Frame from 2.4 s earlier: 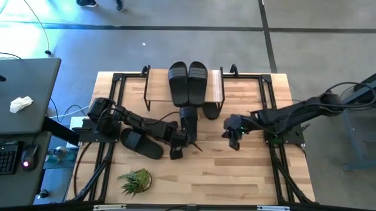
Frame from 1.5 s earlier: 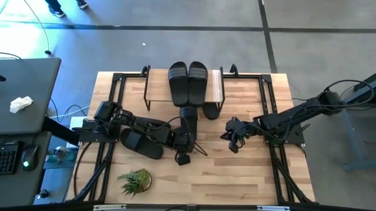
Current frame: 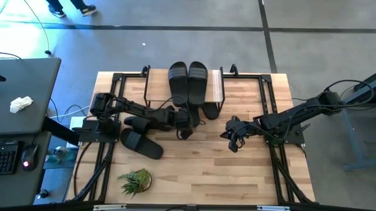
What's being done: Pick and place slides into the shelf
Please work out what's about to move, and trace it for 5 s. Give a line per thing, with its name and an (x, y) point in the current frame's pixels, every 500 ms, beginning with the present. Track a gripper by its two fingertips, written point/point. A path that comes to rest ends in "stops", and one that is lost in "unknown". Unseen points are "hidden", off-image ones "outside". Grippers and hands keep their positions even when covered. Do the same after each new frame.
black slide sandal: (189, 110) (190, 107) (190, 107) (190, 107) (190, 107) (190, 107) (192, 105) stops
robot's left gripper: (183, 122)/(183, 122) (182, 121)/(182, 121) (185, 122)/(185, 122) (186, 119)/(186, 119) (181, 114)/(181, 114) (185, 116)/(185, 116) (186, 110)/(186, 110) stops
robot's right gripper: (220, 137)/(220, 137) (220, 138)/(220, 138) (220, 138)/(220, 138) (220, 138)/(220, 138) (220, 137)/(220, 137) (220, 136)/(220, 136) (221, 133)/(221, 133) (222, 122)/(222, 122) (218, 118)/(218, 118) (216, 116)/(216, 116) (213, 119)/(213, 119)

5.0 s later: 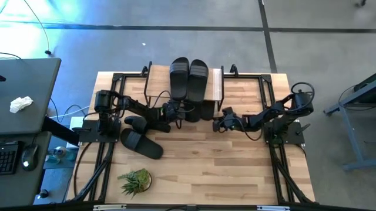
robot's left gripper: (186, 109)/(186, 109) (187, 112)/(187, 112) (188, 115)/(188, 115) (183, 115)/(183, 115) (181, 121)/(181, 121) (181, 121)/(181, 121) (181, 122)/(181, 122) (181, 123)/(181, 123) (181, 129)/(181, 129) (158, 132)/(158, 132) (134, 137)/(134, 137)
robot's right gripper: (213, 119)/(213, 119) (213, 119)/(213, 119) (211, 123)/(211, 123) (195, 122)/(195, 122) (191, 130)/(191, 130) (184, 122)/(184, 122) (185, 114)/(185, 114) (185, 114)/(185, 114) (185, 120)/(185, 120) (183, 128)/(183, 128) (180, 133)/(180, 133)

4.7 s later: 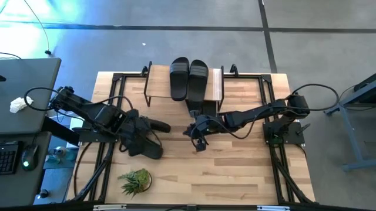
black slide sandal: (147, 124) (147, 124) (147, 124) (147, 124) (147, 124) (147, 124) (147, 124) (148, 125) (154, 126) (180, 132) (192, 150)
robot's left gripper: (144, 136)/(144, 136) (132, 135)/(132, 135) (140, 133)/(140, 134) (139, 130)/(141, 133) (139, 130)/(141, 133) (138, 130)/(140, 133) (138, 130)/(140, 133) (138, 130)/(140, 133) (139, 131)/(141, 134) (145, 134)/(146, 138) (148, 143)/(148, 147)
robot's right gripper: (183, 133)/(183, 133) (178, 131)/(178, 131) (184, 136)/(184, 135) (173, 136)/(174, 129) (169, 131)/(172, 125) (168, 130)/(171, 124) (164, 132)/(166, 126) (162, 129)/(163, 126) (169, 126)/(170, 124) (195, 135)/(196, 134) (211, 161)/(212, 160)

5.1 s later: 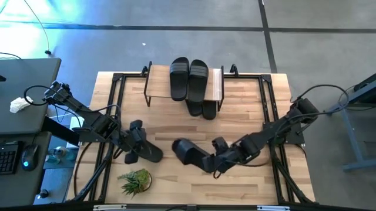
black slide sandal: (193, 155) (193, 139) (187, 135) (182, 138) (182, 139) (182, 140) (182, 140) (182, 140) (183, 140) (181, 138) (180, 135)
robot's left gripper: (148, 145)/(148, 149) (153, 147)/(152, 151) (164, 152)/(163, 156) (168, 148)/(169, 151) (169, 146)/(169, 150) (168, 146)/(168, 150) (167, 146)/(167, 149) (168, 144)/(168, 148) (170, 138)/(170, 141) (170, 132)/(171, 135) (170, 130)/(171, 133)
robot's right gripper: (208, 162)/(209, 162) (204, 150)/(205, 150) (197, 145)/(198, 145) (192, 146)/(193, 147) (192, 151)/(196, 151) (194, 155)/(199, 156) (203, 162)/(209, 161) (208, 150)/(208, 149) (201, 152)/(201, 152) (192, 150)/(192, 150) (189, 137)/(189, 137)

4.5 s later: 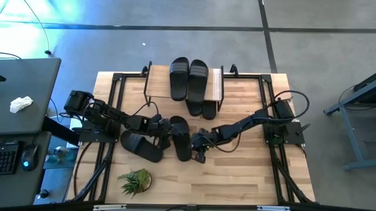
black slide sandal: (181, 138) (180, 135) (181, 133) (181, 131) (180, 130) (179, 121) (178, 111) (178, 105) (177, 101) stops
robot's left gripper: (170, 132)/(171, 135) (170, 130)/(171, 133) (170, 127)/(171, 130) (169, 131)/(169, 132) (167, 143)/(167, 143) (164, 132)/(164, 132) (165, 127)/(165, 127) (164, 127)/(164, 127) (163, 129)/(163, 129) (156, 144)/(156, 144) (140, 137)/(141, 138)
robot's right gripper: (192, 150)/(192, 150) (189, 137)/(189, 137) (190, 130)/(190, 130) (203, 147)/(203, 147) (192, 158)/(192, 158) (181, 147)/(181, 147) (178, 128)/(178, 128) (178, 120)/(178, 120) (179, 120)/(179, 120) (174, 130)/(174, 130) (178, 138)/(178, 138)

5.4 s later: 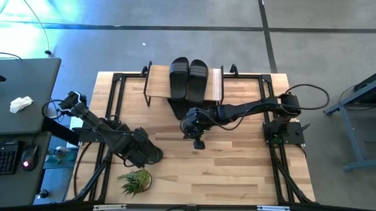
black slide sandal: (142, 147) (142, 147) (142, 147) (141, 146) (145, 141) (151, 133) (158, 126) (160, 128) (162, 122) (163, 114) (163, 111)
robot's left gripper: (137, 142)/(138, 142) (131, 146)/(133, 148) (134, 142)/(140, 148) (131, 143)/(137, 148) (129, 141)/(134, 145) (137, 136)/(137, 137) (153, 117)/(153, 117) (156, 118)/(157, 119) (160, 114)/(160, 114) (160, 105)/(160, 105) (161, 101)/(161, 101)
robot's right gripper: (184, 139)/(184, 139) (193, 138)/(193, 138) (199, 137)/(199, 137) (198, 137)/(198, 137) (198, 137)/(198, 137) (198, 136)/(198, 136) (203, 125)/(203, 125) (215, 135)/(215, 135) (220, 134)/(220, 134) stops

